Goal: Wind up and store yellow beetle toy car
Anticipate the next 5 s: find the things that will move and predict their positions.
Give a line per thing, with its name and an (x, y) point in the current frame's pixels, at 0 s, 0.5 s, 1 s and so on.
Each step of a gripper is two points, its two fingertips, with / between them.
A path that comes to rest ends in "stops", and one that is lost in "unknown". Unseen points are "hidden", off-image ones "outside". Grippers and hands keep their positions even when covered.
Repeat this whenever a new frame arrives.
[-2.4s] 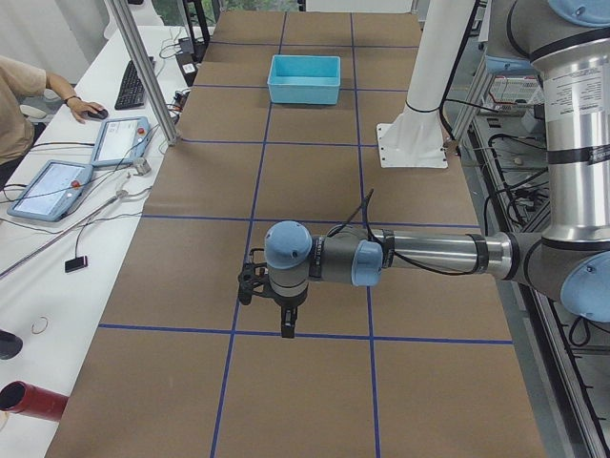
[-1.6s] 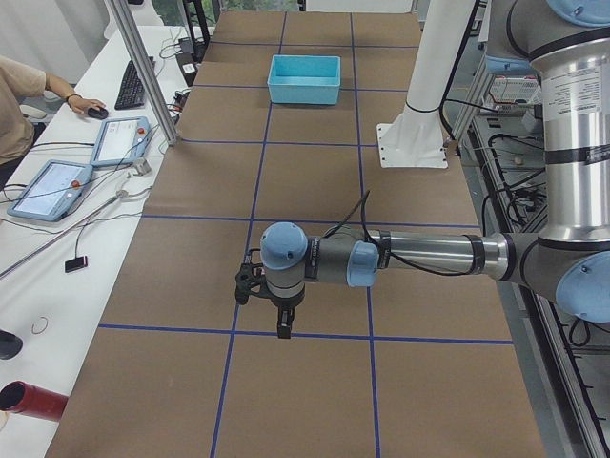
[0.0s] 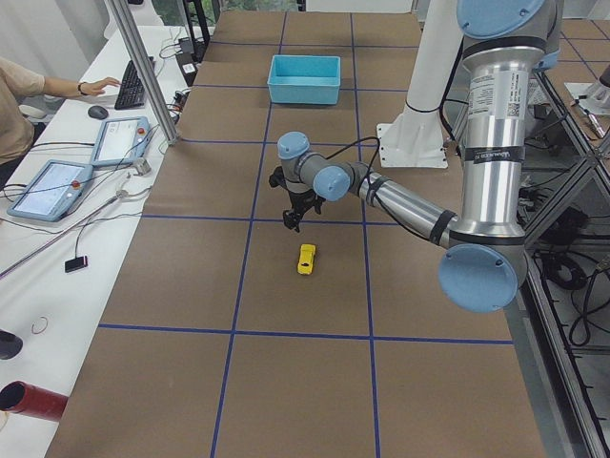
yellow beetle toy car: (306, 259) (306, 259) (306, 259) (306, 259) (306, 259) (306, 259) (306, 258) (307, 252) (308, 245) (307, 236) (305, 223)
robot's left gripper: (297, 232)/(317, 215) (302, 220)/(327, 215) (295, 229)/(321, 232) (298, 242)/(324, 244) (294, 242)/(319, 245) (295, 247)/(318, 249) (294, 250)/(317, 252) (297, 252)/(318, 253) (301, 247)/(315, 248) (301, 226)/(314, 227) (296, 204)/(309, 204)

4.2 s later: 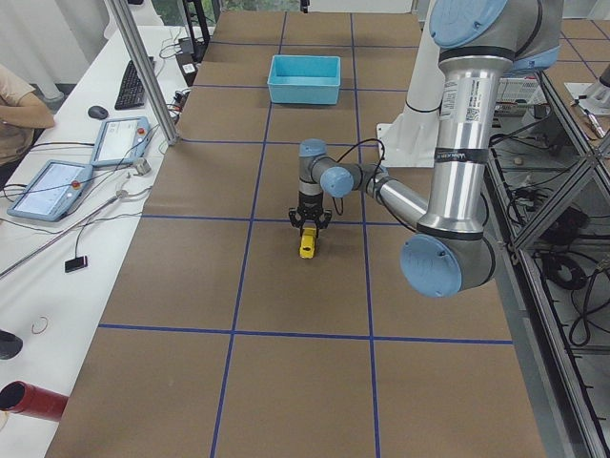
yellow beetle toy car: (308, 242) (306, 230) (304, 217) (302, 206) (302, 208) (301, 209) (302, 212) (303, 215) (304, 218) (304, 222) (305, 225)
robot's left gripper: (302, 238)/(316, 239) (298, 214)/(311, 215) (296, 199)/(309, 200) (297, 201)/(310, 202) (297, 204)/(310, 204) (297, 204)/(310, 205) (297, 206)/(310, 207) (298, 210)/(311, 211) (299, 213)/(312, 214) (300, 217)/(313, 218) (301, 220)/(314, 221)

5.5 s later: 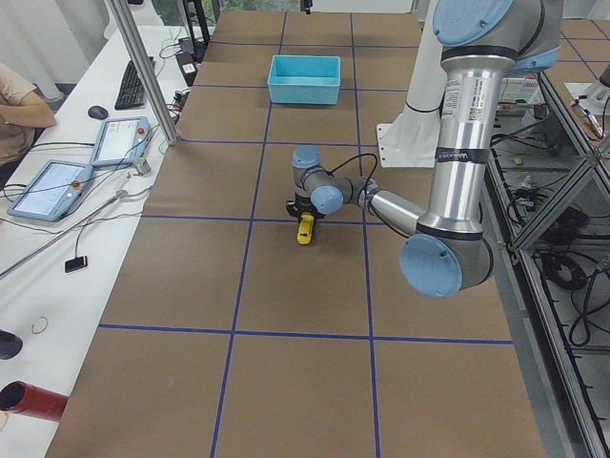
yellow beetle toy car: (305, 228) (305, 231) (306, 235) (306, 239) (307, 245) (312, 222) (320, 191) (327, 160) (334, 135) (336, 124) (336, 123)
robot's left gripper: (301, 223)/(314, 224) (301, 225)/(314, 227) (301, 228)/(314, 229) (302, 233)/(316, 234) (303, 238)/(316, 240) (302, 242)/(316, 244) (290, 241)/(315, 243) (285, 244)/(311, 246) (280, 269)/(307, 263) (278, 301)/(298, 279) (288, 324)/(295, 292)
robot's right gripper: (310, 18)/(312, 11) (310, 18)/(312, 11) (310, 18)/(312, 11) (310, 18)/(312, 11) (310, 18)/(312, 11) (310, 18)/(313, 11) (310, 19)/(313, 12) (310, 19)/(313, 12) (310, 18)/(312, 11) (309, 18)/(309, 11) (300, 8)/(298, 1)

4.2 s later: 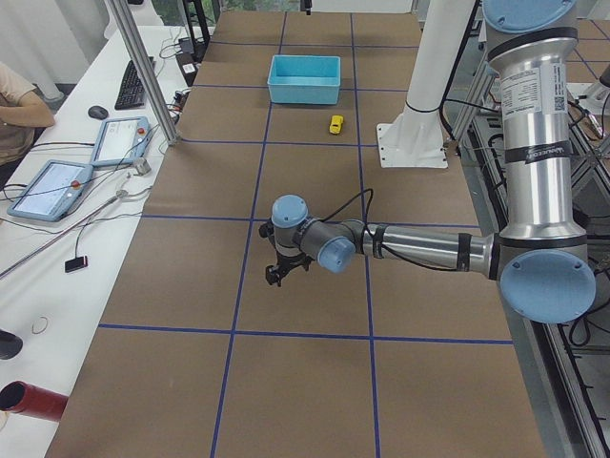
robot's left gripper: (279, 286)/(304, 271) (282, 314)/(296, 287) (290, 331)/(294, 297) (282, 340)/(289, 306) (284, 334)/(291, 299) (284, 332)/(291, 297) (285, 333)/(293, 299) (286, 334)/(293, 300) (289, 340)/(294, 305) stops
robot's right gripper: (310, 19)/(311, 12) (304, 14)/(304, 7) (301, 9)/(295, 3) (311, 30)/(297, 26) (320, 54)/(302, 50) (331, 77)/(311, 74) (342, 99)/(322, 96) (351, 116)/(331, 112) (351, 120)/(331, 117) (348, 121)/(329, 117) (346, 124)/(328, 121)

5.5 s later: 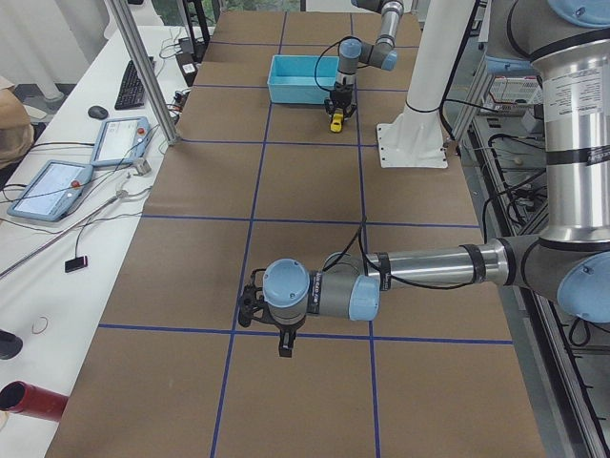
yellow beetle toy car: (336, 122) (321, 99) (309, 77) (306, 64) (308, 72) (309, 79) (310, 84) stops
robot's right gripper: (342, 127)/(332, 125) (335, 114)/(325, 112) (312, 78)/(302, 77) (312, 68)/(303, 67) (310, 76)/(301, 76) (314, 88)/(305, 87) (318, 87)/(303, 87) (319, 64)/(301, 61) (306, 34)/(290, 28) (290, 5)/outside (295, 11)/(296, 4)

